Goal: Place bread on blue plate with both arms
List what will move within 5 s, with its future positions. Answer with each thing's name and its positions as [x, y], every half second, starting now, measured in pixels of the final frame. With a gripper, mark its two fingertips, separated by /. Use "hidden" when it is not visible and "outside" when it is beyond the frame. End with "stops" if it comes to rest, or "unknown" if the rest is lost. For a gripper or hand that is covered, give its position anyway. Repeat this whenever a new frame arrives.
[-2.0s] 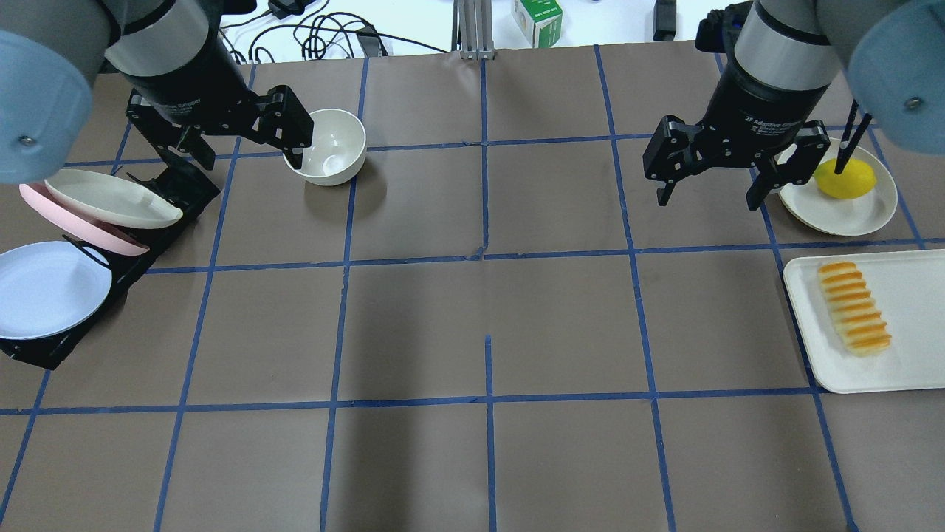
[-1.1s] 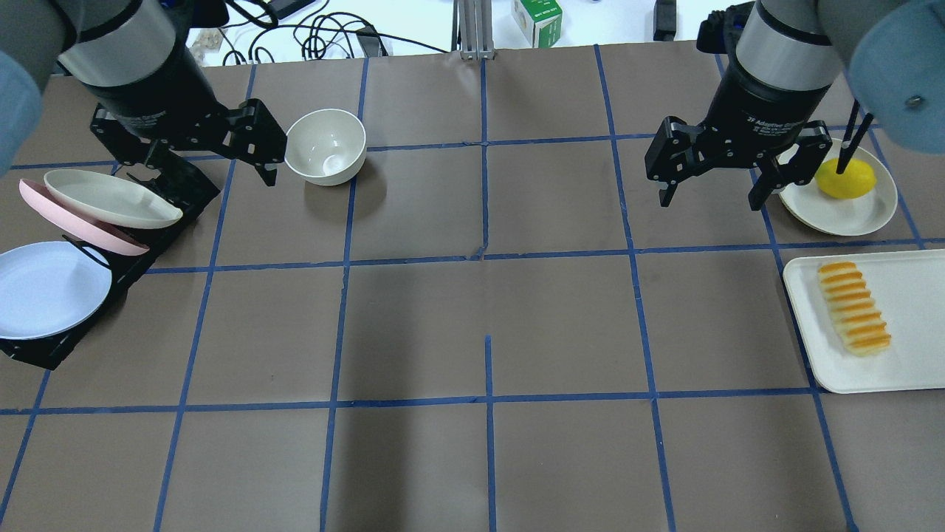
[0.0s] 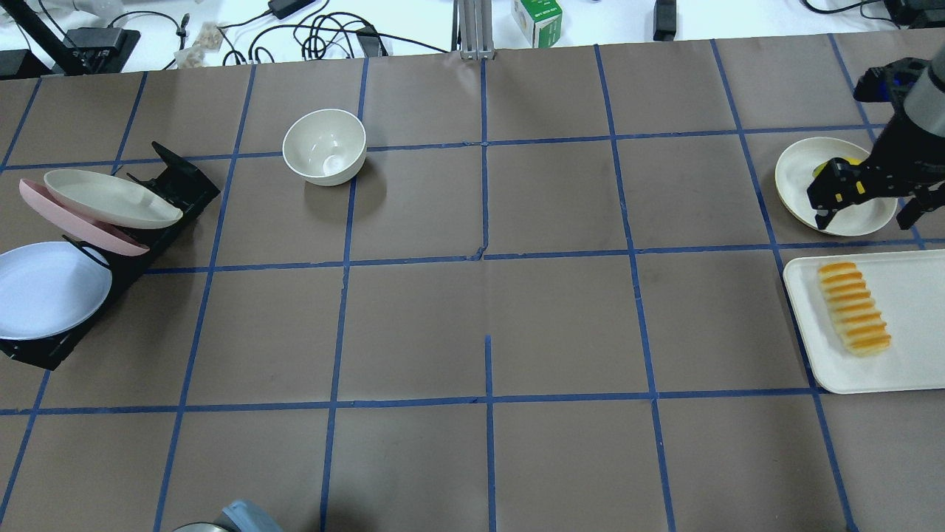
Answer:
blue plate: [44, 290] [44, 290] [44, 290] [44, 290] [44, 290] [44, 288] [31, 284] [7, 301] [107, 293] [251, 276] [395, 259]
ridged golden bread: [855, 307] [855, 307] [855, 307] [855, 307] [855, 307] [858, 304] [882, 264] [871, 232] [821, 225] [760, 226] [698, 226]
robot's left gripper: outside outside outside outside outside outside outside outside outside [167, 284]/[167, 284] [335, 267]/[335, 267]
robot's right gripper: [820, 224]/[896, 225] [853, 261]/[921, 259] [846, 280]/[908, 278] [829, 292]/[887, 292] [820, 302]/[873, 302] [841, 301]/[855, 301] [868, 259]/[879, 259] [873, 224]/[881, 224] [794, 199]/[803, 200] [732, 200]/[741, 201] [688, 204]/[697, 205]

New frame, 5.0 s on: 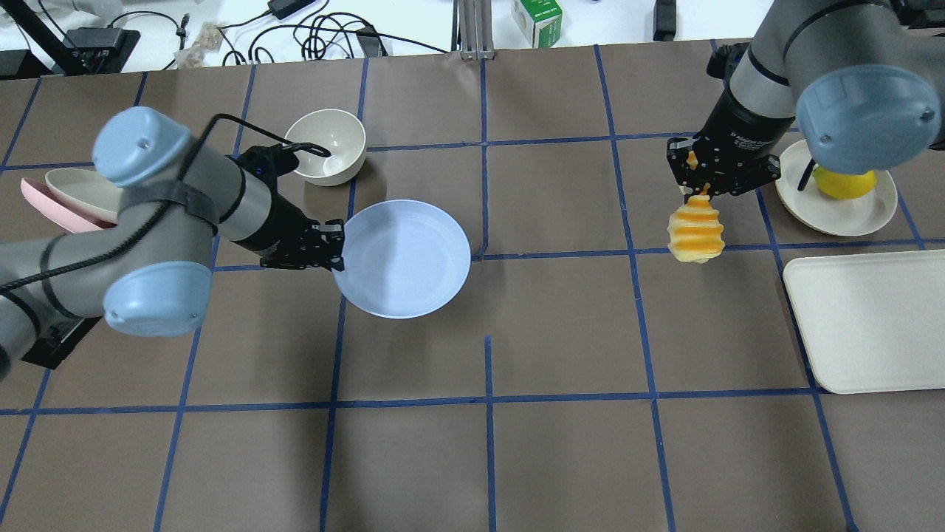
blue plate: [402, 259] [455, 265] [478, 272] [481, 279] stops
ridged golden bread: [695, 226] [634, 231] [576, 243] [519, 258] [491, 272] [484, 286] [477, 285] [474, 280] stops
robot's left gripper: [339, 267]/[339, 267] [408, 274]/[408, 274] [426, 290]/[426, 290] [405, 270]/[437, 254] [330, 244]/[384, 231] [243, 220]/[311, 217] [200, 194]/[277, 194] [187, 190]/[267, 190] [178, 163]/[258, 167] [193, 158]/[270, 162] [195, 159]/[272, 162]
robot's right gripper: [687, 204]/[696, 206] [637, 210]/[646, 212] [559, 223]/[567, 225] [515, 238]/[522, 239] [487, 253]/[494, 254] [480, 269]/[487, 269] [459, 267]/[501, 272] [460, 252]/[513, 259] [539, 207]/[600, 218] [626, 186]/[693, 200] [656, 166]/[734, 178]

